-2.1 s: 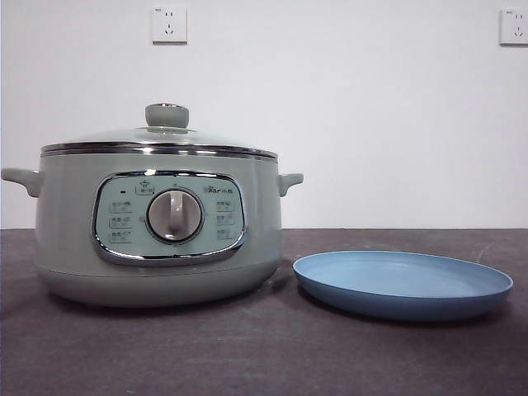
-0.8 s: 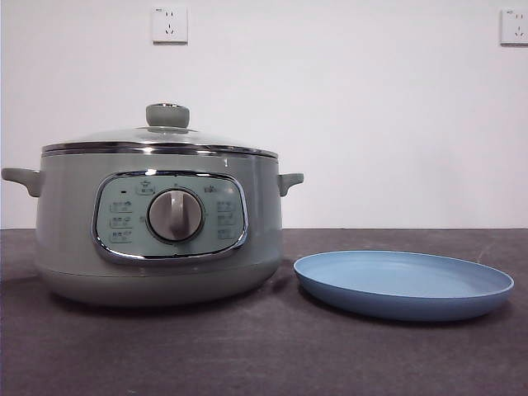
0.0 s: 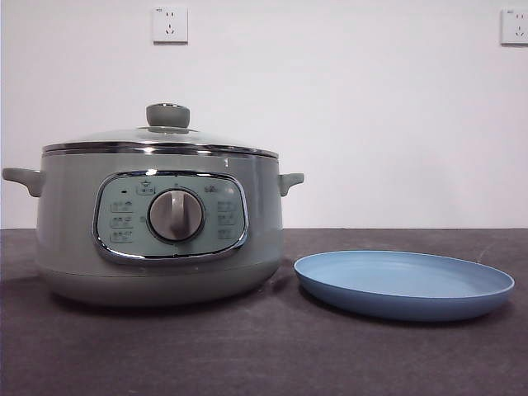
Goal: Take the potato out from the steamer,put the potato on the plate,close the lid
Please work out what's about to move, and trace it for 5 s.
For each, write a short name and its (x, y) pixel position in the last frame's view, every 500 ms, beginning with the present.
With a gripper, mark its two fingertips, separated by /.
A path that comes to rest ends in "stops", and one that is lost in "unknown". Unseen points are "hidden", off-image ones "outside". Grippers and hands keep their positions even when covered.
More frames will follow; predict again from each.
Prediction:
glass steamer lid: (160, 136) (160, 136) (160, 136) (160, 136) (161, 120) (156, 54) (136, 2) hidden hidden hidden hidden
left gripper: outside (142, 76)/(194, 48) (144, 126)/(199, 113) (149, 124)/(193, 117) (153, 103)/(188, 101) (153, 46)/(189, 45) outside outside outside outside outside
right gripper: outside outside outside outside outside outside outside (219, 0)/(260, 23) (193, 69)/(234, 85) (154, 176)/(194, 180) (282, 31)/(325, 25)

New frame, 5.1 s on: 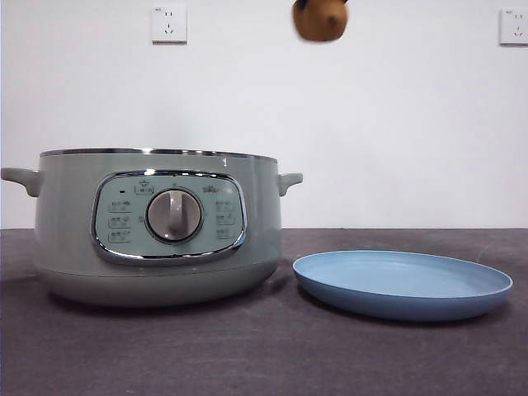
glass steamer lid: hidden hidden hidden hidden hidden hidden (157, 44) (178, 128) (164, 134) (159, 134) (159, 134)
orange-brown potato: (320, 18) (381, 22) (395, 185) (402, 262) (406, 264) (411, 264) (414, 264) (411, 264) stops
left gripper: outside outside outside outside outside outside outside (168, 105)/(203, 103) (158, 119)/(192, 116) (152, 119)/(187, 116) (150, 120)/(188, 116)
right gripper: (301, 7)/(345, 1) (363, 8)/(408, 6) (373, 173)/(418, 164) (378, 251)/(425, 241) (378, 199)/(432, 198) (383, 99)/(448, 112) (415, 0)/(481, 24) outside outside outside outside

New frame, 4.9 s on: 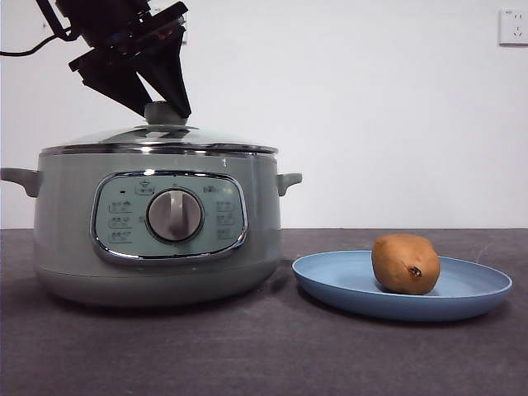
left gripper: (152, 119)/(187, 116) (144, 122)/(192, 113) (152, 22)/(198, 4) outside outside outside outside outside outside outside outside

